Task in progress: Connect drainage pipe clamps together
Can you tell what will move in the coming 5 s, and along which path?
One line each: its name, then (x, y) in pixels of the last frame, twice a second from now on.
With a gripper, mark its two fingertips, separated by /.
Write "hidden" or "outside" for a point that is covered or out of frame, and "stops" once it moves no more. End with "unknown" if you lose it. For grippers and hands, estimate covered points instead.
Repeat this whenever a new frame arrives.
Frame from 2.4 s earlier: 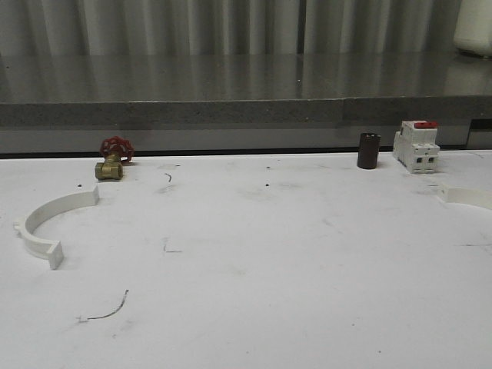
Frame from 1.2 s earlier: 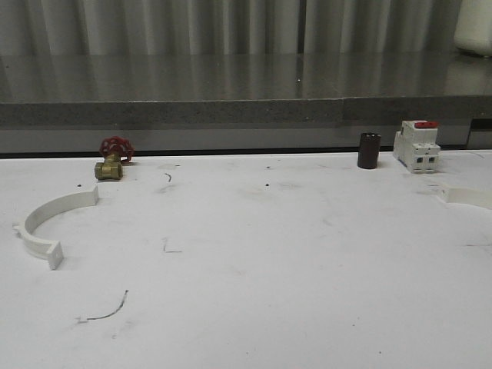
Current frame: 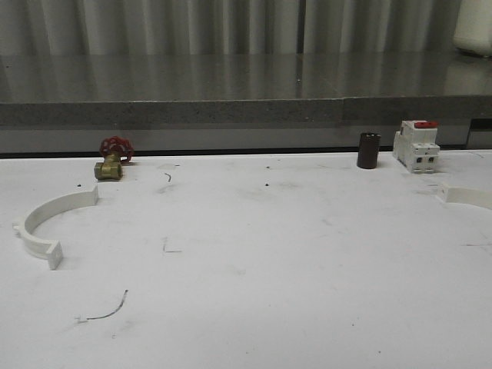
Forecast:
white half-ring pipe clamp: (55, 226) (55, 226) (55, 226) (56, 226) (61, 226) (72, 219) (176, 174) (274, 206) (274, 223) (275, 228) (275, 228)
robot's left gripper: outside outside outside/(25, 185) (14, 217)/(49, 221) (26, 228)/(48, 231) (37, 224)/(49, 225) (143, 176)/(156, 176) (244, 210)/(257, 210) (239, 223)/(254, 223) (235, 200)/(262, 202) (188, 44)/(215, 48)

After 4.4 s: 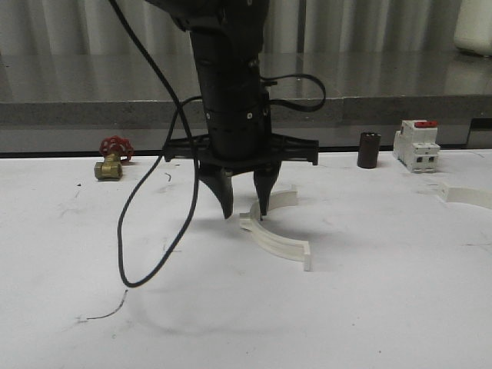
white half-ring pipe clamp: (483, 211) (483, 211) (483, 211) (483, 211) (483, 211) (483, 211) (483, 211) (483, 211) (483, 211) (475, 163) (458, 130)
robot's left gripper: (234, 210)/(261, 212) (203, 59)/(230, 63) outside outside stops

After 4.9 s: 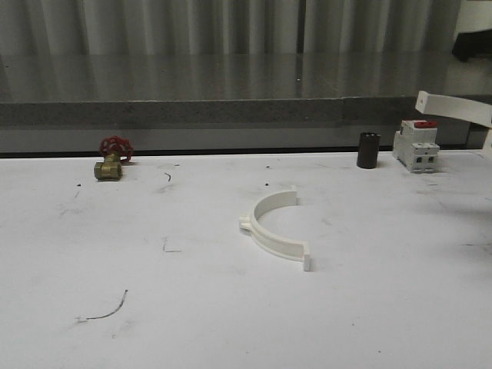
white half-ring pipe clamp: (469, 123) (408, 160) (347, 196) (332, 211) (330, 209) (329, 215) (329, 220) (329, 223) (329, 227) stops
robot's right gripper: outside (447, 118)/(471, 118) (365, 196)/(385, 197) (349, 211)/(368, 212) (348, 208)/(366, 209) (348, 218)/(366, 219) (348, 218)/(366, 219) (345, 222)/(370, 223) (340, 220)/(366, 222) (358, 119)/(384, 119) outside

